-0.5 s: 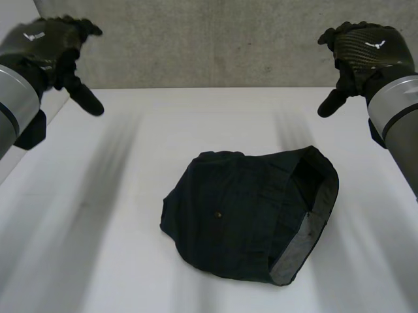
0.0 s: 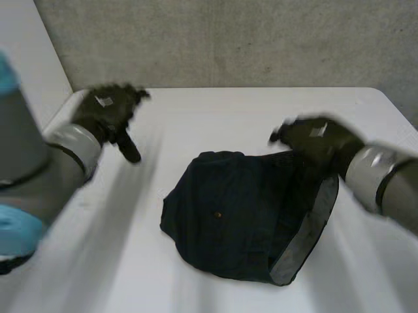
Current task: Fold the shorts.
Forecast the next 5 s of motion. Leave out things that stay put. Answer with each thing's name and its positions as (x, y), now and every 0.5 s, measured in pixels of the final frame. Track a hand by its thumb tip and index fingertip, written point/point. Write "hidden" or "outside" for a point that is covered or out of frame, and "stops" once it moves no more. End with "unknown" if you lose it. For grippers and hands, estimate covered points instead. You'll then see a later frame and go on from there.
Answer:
dark green shorts: (250, 214) (192, 193) (134, 173) (88, 196) (106, 212) (108, 199) (170, 165) (194, 112) (212, 151) (225, 175) (225, 175)
left robot hand: (136, 160)/(148, 96) (112, 109)/(122, 63) (88, 57)/(96, 30) (104, 88)/(114, 73) (144, 106)/(154, 88) (123, 64)/(133, 46) (70, 89)/(85, 67) outside (108, 40)/(111, 27) (138, 89)/(134, 18) (192, 273)/(189, 213)
right robot hand: (306, 179)/(272, 139) (314, 143)/(285, 94) (322, 108)/(297, 49) (280, 145)/(262, 78) (231, 241)/(221, 188) (153, 245)/(140, 215) (251, 140)/(230, 108) (329, 28)/(305, 8) (278, 72)/(261, 49) (274, 121)/(254, 79) (324, 200)/(298, 168)

